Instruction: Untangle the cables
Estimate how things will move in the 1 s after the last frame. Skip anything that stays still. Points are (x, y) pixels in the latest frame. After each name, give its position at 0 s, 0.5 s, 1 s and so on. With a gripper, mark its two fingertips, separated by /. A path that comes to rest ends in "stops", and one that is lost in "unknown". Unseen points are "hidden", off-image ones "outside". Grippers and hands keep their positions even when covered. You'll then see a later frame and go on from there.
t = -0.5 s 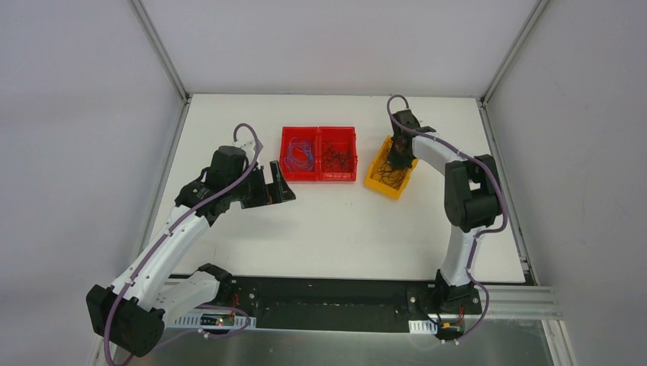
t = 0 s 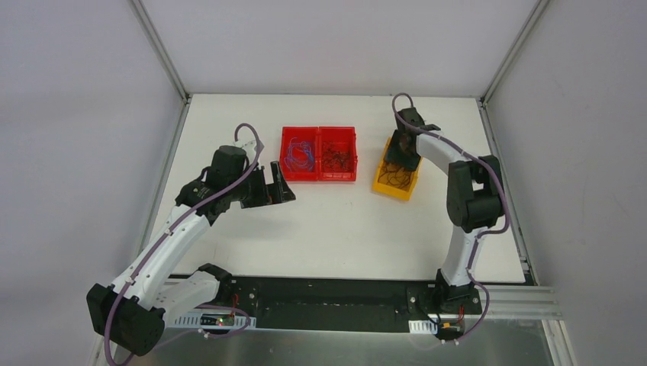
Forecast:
robot's left gripper: (270, 199)/(294, 195) (263, 183)/(289, 181) (214, 170)/(246, 164)
robot's right gripper: (390, 163)/(405, 168) (399, 126)/(426, 138) (419, 160)/(444, 170)

